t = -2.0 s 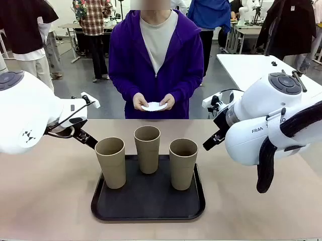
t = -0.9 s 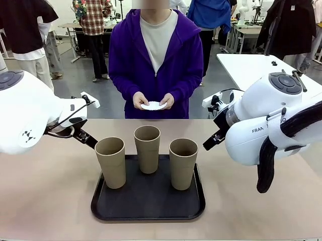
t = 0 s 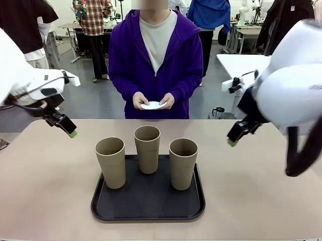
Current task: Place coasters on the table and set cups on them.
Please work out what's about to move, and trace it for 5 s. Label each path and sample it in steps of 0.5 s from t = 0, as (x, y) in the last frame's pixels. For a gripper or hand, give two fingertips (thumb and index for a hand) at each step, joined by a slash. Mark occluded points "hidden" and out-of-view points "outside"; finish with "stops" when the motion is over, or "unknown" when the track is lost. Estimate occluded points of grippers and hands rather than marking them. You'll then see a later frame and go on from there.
white scalloped coaster: (153, 105) (154, 105) (153, 105) (153, 105) (153, 105) (154, 105) (154, 104) (156, 110) (158, 127) (159, 136) (160, 139)
white scalloped coaster: (153, 105) (154, 105) (153, 105) (153, 105) (153, 105) (154, 105) (155, 104) (156, 102) (157, 99) (156, 99) (155, 101)
white scalloped coaster: (154, 105) (154, 105) (154, 106) (153, 106) (153, 106) (154, 105) (155, 104) (157, 102) (157, 100) (157, 99) (155, 101)
hand on the left: (149, 104)/(146, 108) (149, 104)/(146, 108) (149, 104)/(146, 108) (149, 105)/(146, 108) (149, 105)/(146, 108) (148, 104)/(146, 108) (148, 104)/(148, 108) (148, 108)/(149, 113) (150, 122)/(148, 126) (150, 124)/(150, 126) (148, 118)/(152, 118)
hand on the right: (160, 103)/(161, 108) (161, 103)/(162, 108) (160, 104)/(162, 108) (160, 104)/(161, 108) (160, 104)/(161, 108) (160, 104)/(160, 108) (161, 103)/(160, 107) (162, 101)/(158, 105) (162, 98)/(158, 102) (161, 97)/(157, 102) (160, 99)/(155, 104)
robot's left gripper: (75, 135)/(57, 124) (61, 140)/(42, 130) (68, 136)/(49, 129) (36, 102)/(37, 121) outside/(9, 126) outside/(2, 128) (2, 109)/(5, 136) stops
robot's right gripper: (249, 133)/(230, 144) (276, 136)/(255, 148) (264, 144)/(244, 146) (287, 153)/(284, 130) (290, 134)/(299, 104) (295, 140)/(302, 112) (292, 148)/(301, 122) stops

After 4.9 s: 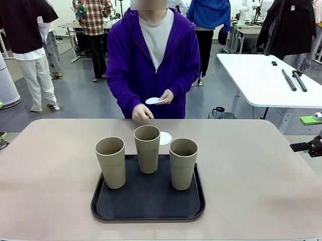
white scalloped coaster: (155, 101) (152, 102) (148, 104) (148, 105) (151, 104) (153, 103) stops
white scalloped coaster: (156, 101) (153, 102) (149, 104) (149, 105) (153, 104) (154, 103) stops
hand on the left: (148, 119)/(153, 118) (146, 114)/(148, 115) (144, 109)/(144, 112) (145, 105)/(143, 110) (148, 104)/(147, 108) (150, 103)/(149, 107) stops
hand on the right: (160, 99)/(156, 103) (157, 101)/(152, 105) (153, 102)/(149, 107) (153, 103)/(149, 108) (157, 102)/(153, 107) (158, 101)/(154, 106) stops
robot's right gripper: (293, 148)/(301, 122) (293, 148)/(301, 122) (293, 148)/(301, 122) (293, 147)/(301, 122) (276, 125)/(279, 117) (240, 126)/(242, 139) (233, 130)/(234, 146) (229, 123)/(234, 141) (230, 122)/(235, 139) (223, 148)/(232, 166) (222, 153)/(231, 171)

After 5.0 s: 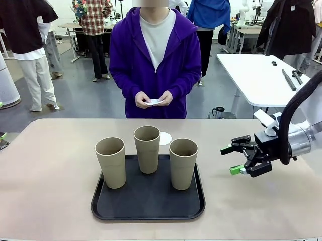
tall beige cup: (183, 164) (183, 164) (183, 164) (183, 164) (183, 164) (183, 164) (183, 164) (183, 160) (181, 152) (179, 144) (174, 121)
robot's right gripper: (222, 153)/(231, 171) (222, 153)/(231, 171) (218, 152)/(225, 171) (204, 161)/(212, 179) (196, 157)/(202, 175) (191, 157)/(197, 174) (186, 159)/(192, 177) (178, 161)/(184, 178) (171, 172)/(171, 173) (172, 153)/(176, 167) (160, 107)/(162, 121)

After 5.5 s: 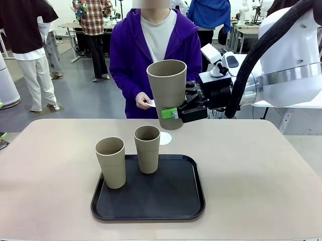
tall beige cup: (168, 93) (175, 81) (174, 83) (172, 87) (173, 88) (168, 98) (165, 108) (163, 113) (162, 118) (160, 122) (161, 123)
robot's right gripper: (160, 100)/(161, 114) (164, 90)/(165, 101) (167, 86)/(166, 93) (165, 91)/(163, 98) (166, 91)/(164, 98) (160, 102)/(160, 110) (158, 111)/(158, 119) (157, 119)/(157, 127) (155, 124)/(155, 132) stops

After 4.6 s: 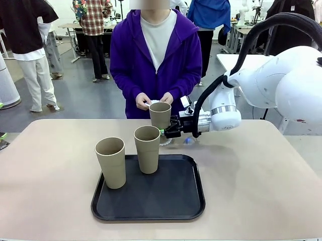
robot's right gripper: (155, 124)/(155, 132) (156, 124)/(156, 133) (157, 125)/(157, 134) (160, 123)/(160, 132) (165, 122)/(165, 131) (168, 124)/(168, 132) (175, 121)/(175, 129) (195, 105)/(192, 112) (212, 92)/(200, 101) stops

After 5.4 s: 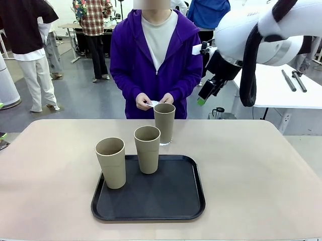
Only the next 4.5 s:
white scalloped coaster: (154, 104) (154, 104) (154, 104) (154, 104) (153, 104) (132, 112) (104, 121) (77, 131) (66, 141) (62, 148)
hand on the left: (151, 104)/(150, 107) (151, 104)/(150, 107) (151, 104)/(150, 107) (151, 104)/(150, 107) (148, 103)/(150, 108) (126, 110)/(125, 113) (99, 118)/(94, 120) (73, 127)/(64, 126) (63, 134)/(54, 130) (114, 107)/(109, 113)
robot's right gripper: (213, 95)/(201, 103) (278, 96)/(259, 99) (287, 107)/(278, 94) (302, 95)/(312, 70) (295, 121)/(305, 99) (300, 131)/(310, 109) stops

